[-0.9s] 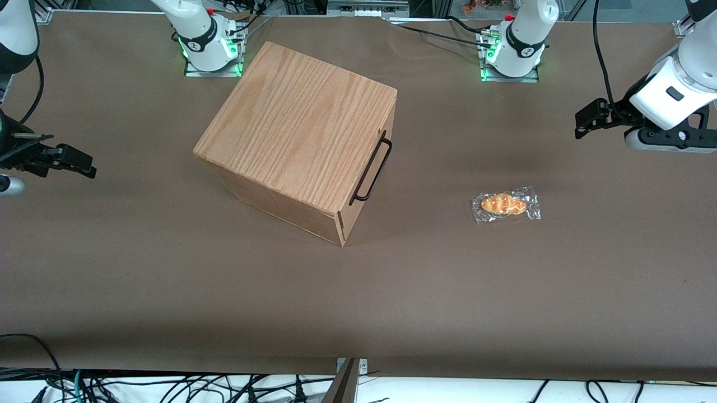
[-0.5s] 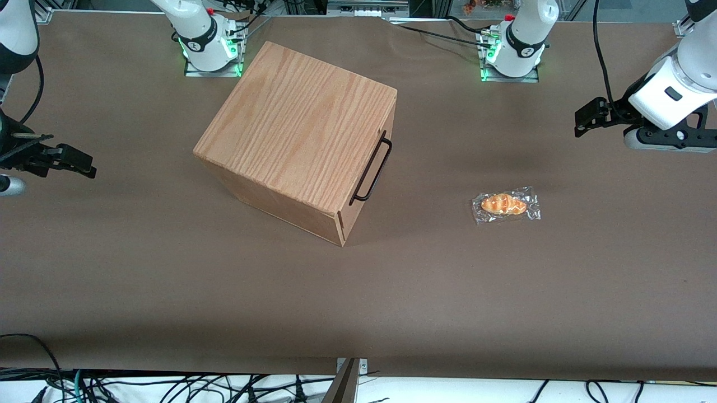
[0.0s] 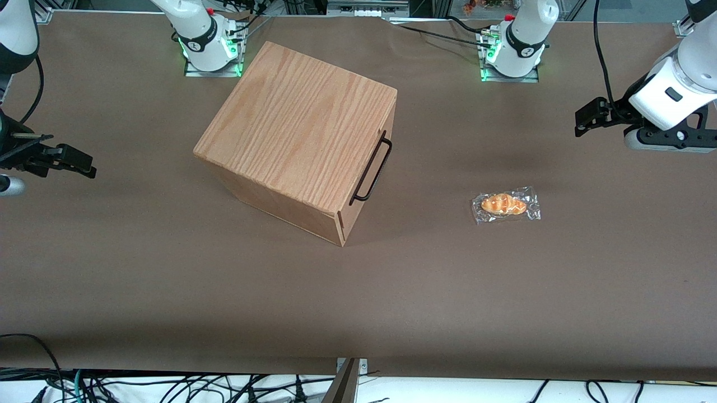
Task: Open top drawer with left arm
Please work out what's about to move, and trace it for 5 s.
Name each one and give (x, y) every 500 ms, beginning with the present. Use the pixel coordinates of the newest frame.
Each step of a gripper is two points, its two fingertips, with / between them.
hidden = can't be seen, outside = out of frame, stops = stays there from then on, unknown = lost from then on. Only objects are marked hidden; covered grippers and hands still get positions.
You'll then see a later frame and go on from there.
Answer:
gripper: (577, 132)/(622, 135) (577, 132)/(622, 135) (573, 127)/(618, 130) (502, 123)/(542, 135) (421, 158)/(456, 176) (388, 169)/(419, 187) (382, 170)/(410, 192) (376, 170)/(405, 192) (370, 170)/(397, 192) (375, 175)/(402, 196) (378, 179)/(405, 199)

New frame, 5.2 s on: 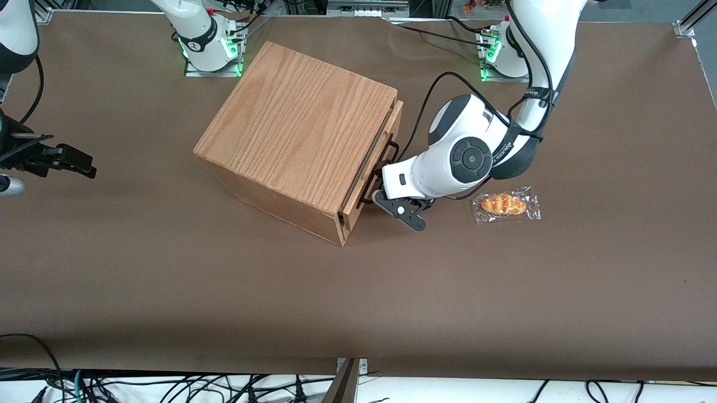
wooden top drawer: (322, 147) (336, 153) (351, 160) (361, 163) (369, 167) (374, 169) stops
gripper: (379, 179)/(406, 200) (395, 187)/(423, 206) (411, 194)/(439, 212) (417, 197)/(446, 215) (425, 200)/(454, 219) (430, 203)/(458, 221) (431, 202)/(459, 221) (432, 203)/(460, 221) (432, 203)/(460, 222) (440, 192)/(470, 214) (518, 172)/(557, 191)

